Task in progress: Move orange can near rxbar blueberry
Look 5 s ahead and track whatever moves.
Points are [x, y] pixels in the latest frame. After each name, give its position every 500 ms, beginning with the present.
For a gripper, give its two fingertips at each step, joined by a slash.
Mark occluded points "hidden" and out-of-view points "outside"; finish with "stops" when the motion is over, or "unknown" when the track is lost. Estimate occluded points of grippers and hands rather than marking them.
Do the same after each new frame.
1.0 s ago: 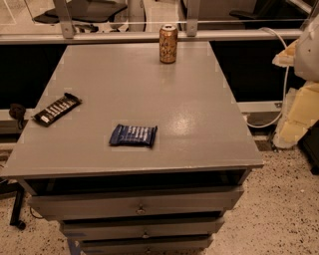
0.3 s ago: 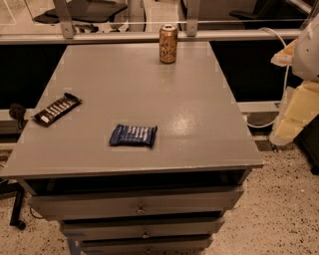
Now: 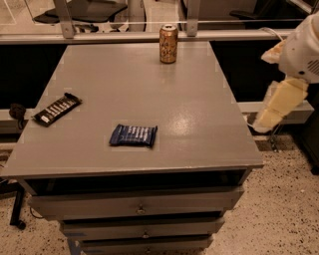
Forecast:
orange can: [168, 44] [168, 44] [168, 44] [168, 44] [168, 44] [168, 44] [167, 44] [165, 44] [165, 42] [167, 46] [169, 54]
robot gripper: [259, 128]/[263, 57] [231, 96]/[245, 39] [208, 74]/[228, 28] [191, 64]/[213, 26] [176, 57]/[201, 27] [165, 52]/[181, 28] [159, 51]/[169, 34] [157, 50]/[163, 38] [159, 47]/[163, 36] [162, 52]/[167, 40] [164, 62]/[169, 47]

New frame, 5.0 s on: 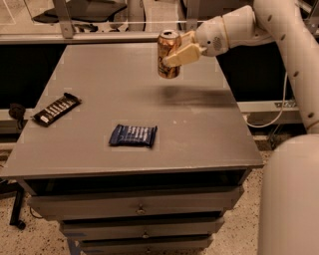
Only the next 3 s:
orange can: [169, 54] [162, 72] [152, 99] [152, 100] [151, 102] stops
robot gripper: [164, 62]/[169, 47] [159, 82]/[163, 65] [151, 107]/[154, 89] [150, 109]/[153, 91] [149, 112]/[153, 94] [154, 115]/[154, 93] [168, 125]/[159, 90]

